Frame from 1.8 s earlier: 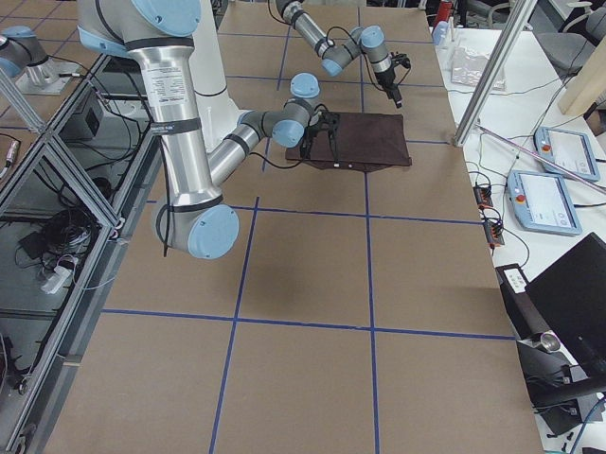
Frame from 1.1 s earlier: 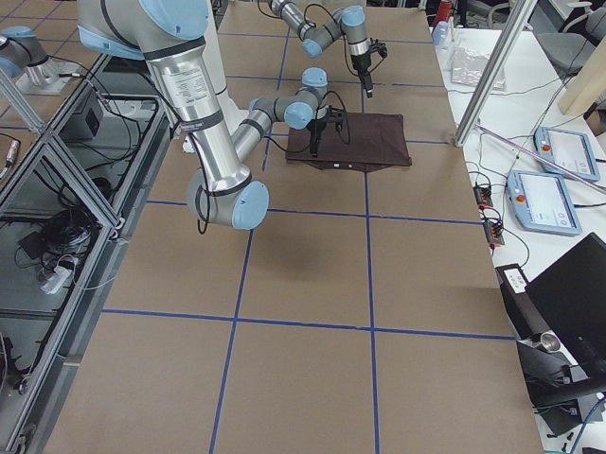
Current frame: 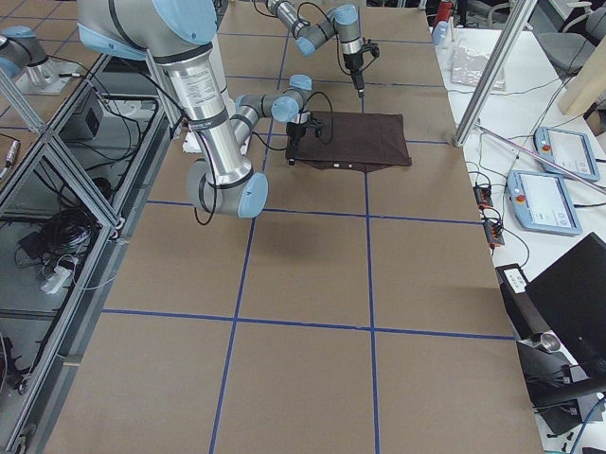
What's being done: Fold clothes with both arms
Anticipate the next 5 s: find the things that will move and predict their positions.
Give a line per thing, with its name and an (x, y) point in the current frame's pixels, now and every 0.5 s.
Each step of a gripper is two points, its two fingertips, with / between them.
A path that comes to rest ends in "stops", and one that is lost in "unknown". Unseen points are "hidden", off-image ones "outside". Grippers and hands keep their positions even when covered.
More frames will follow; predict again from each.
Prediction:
robot's right gripper: (294, 152)/(291, 164) (294, 154)/(292, 166) (296, 155)/(294, 166) (298, 157)/(295, 168) (301, 163)/(299, 174) (306, 166)/(305, 177) (312, 147)/(314, 159) (302, 147)/(305, 159) (295, 153)/(298, 165) (297, 157)/(300, 169) (299, 161)/(302, 173)

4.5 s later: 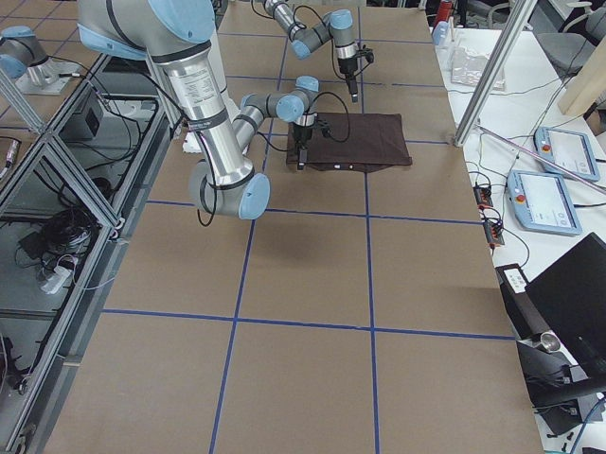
robot's left gripper: (351, 94)/(355, 102) (352, 94)/(355, 102) (351, 95)/(355, 102) (350, 94)/(354, 102) (325, 95)/(330, 102) (289, 103)/(297, 112) (285, 107)/(294, 117) (290, 109)/(298, 118) (291, 111)/(298, 119) (294, 116)/(294, 116) (293, 111)/(294, 112)
robot's right gripper: (297, 157)/(300, 169) (299, 161)/(302, 173) (302, 171)/(305, 183) (314, 159)/(317, 173) (315, 133)/(317, 149) (314, 121)/(315, 139) (314, 120)/(315, 138) (314, 120)/(315, 138) (314, 121)/(315, 139) (315, 121)/(316, 139) (312, 121)/(307, 139)

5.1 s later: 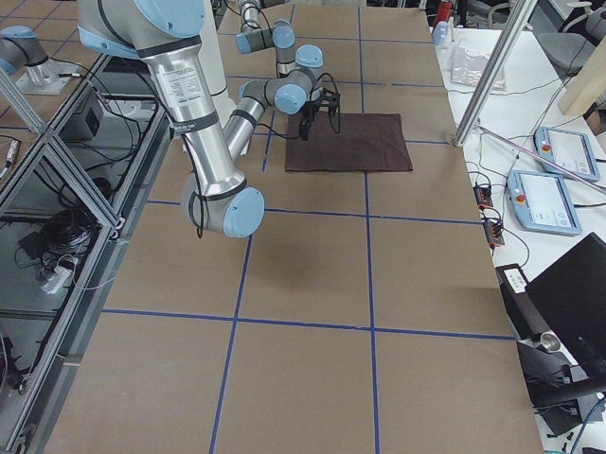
robot's right gripper: (311, 122)/(305, 139) (300, 136)/(286, 151) (299, 146)/(283, 158) (299, 149)/(283, 160) (298, 151)/(282, 162) (297, 153)/(281, 164) (296, 155)/(281, 164) (295, 156)/(282, 164) (291, 154)/(289, 155) (291, 154)/(290, 154) (297, 147)/(285, 155)

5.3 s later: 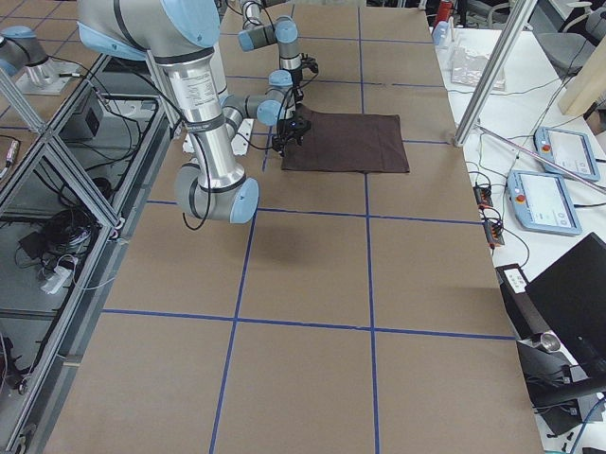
robot's left gripper: (298, 108)/(298, 108) (298, 108)/(298, 108) (298, 107)/(298, 108) (298, 107)/(298, 107) (298, 107)/(298, 107) (293, 101)/(293, 102) (272, 92)/(272, 92) (279, 86)/(279, 87) (319, 91)/(319, 91) (353, 99)/(354, 100) (376, 82)/(384, 91)
robot's right gripper: (298, 146)/(283, 156) (298, 149)/(282, 159) (296, 151)/(283, 159) (294, 152)/(287, 156) (292, 150)/(291, 150) (289, 143)/(288, 144) (275, 131)/(274, 131) (288, 128)/(287, 129) (329, 131)/(328, 131) (364, 137)/(361, 140) (389, 137)/(380, 148)

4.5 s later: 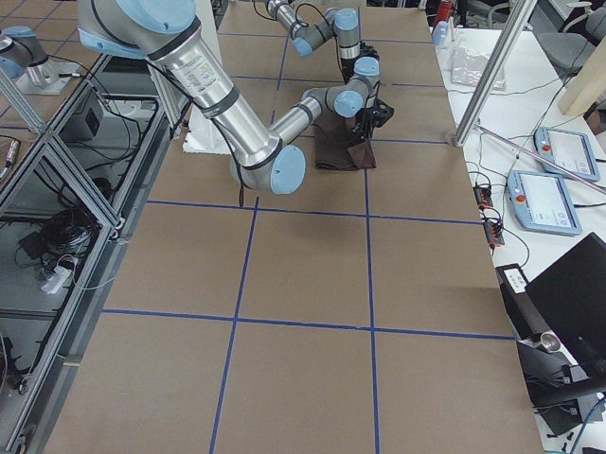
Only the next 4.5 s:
robot's left gripper: (354, 99)/(355, 100) (376, 81)/(384, 90) (370, 65)/(375, 73) (381, 25)/(377, 36) outside/(366, 2) outside outside outside stops
robot's right gripper: (365, 138)/(362, 141) (389, 136)/(380, 148) (387, 136)/(379, 151) (388, 181)/(390, 203) (352, 244)/(355, 273) (339, 266)/(338, 296) (333, 280)/(332, 313) (324, 298)/(323, 333) (319, 301)/(317, 335) (325, 296)/(323, 331)

